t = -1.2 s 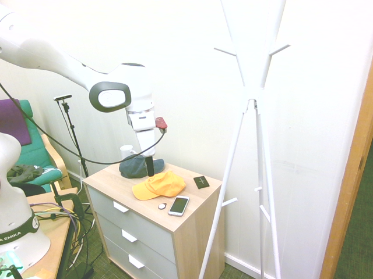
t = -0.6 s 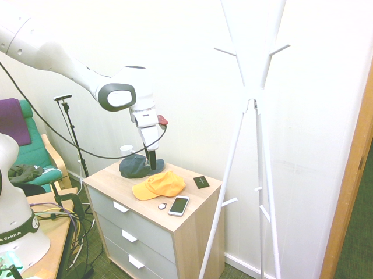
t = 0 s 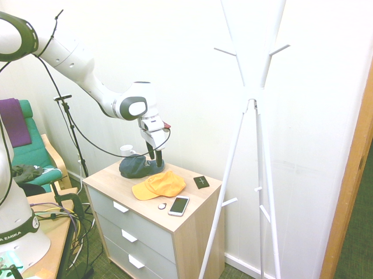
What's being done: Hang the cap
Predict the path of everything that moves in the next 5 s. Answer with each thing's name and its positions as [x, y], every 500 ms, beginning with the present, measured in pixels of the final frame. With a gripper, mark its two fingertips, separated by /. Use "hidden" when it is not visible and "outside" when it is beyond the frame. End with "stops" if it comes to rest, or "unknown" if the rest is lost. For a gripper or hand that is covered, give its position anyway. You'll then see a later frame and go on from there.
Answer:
yellow baseball cap: [160, 186] [160, 186] [160, 186] [160, 186] [161, 186] [164, 186] [171, 184] [191, 156] [199, 117] [199, 71] [194, 47]
gripper: [160, 164]/[153, 157] [161, 172]/[154, 166] [168, 175]/[160, 170] [171, 177]/[163, 172] [169, 176]/[164, 172] [168, 176]/[167, 175] [174, 170]/[174, 170] [189, 143]/[189, 143] [190, 108]/[190, 108] [188, 57]/[188, 57] [181, 31]/[181, 31]

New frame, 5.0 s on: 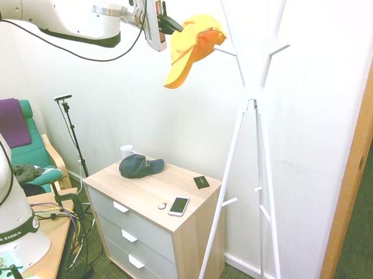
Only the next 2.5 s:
yellow baseball cap: [194, 47] [198, 59] [203, 71] [208, 82] [218, 87] [215, 88]
gripper: [181, 31]/[181, 31] [184, 39]/[184, 39] [189, 59]/[189, 59] [190, 72]/[190, 72] [188, 68]/[188, 73] [188, 77]/[185, 86]

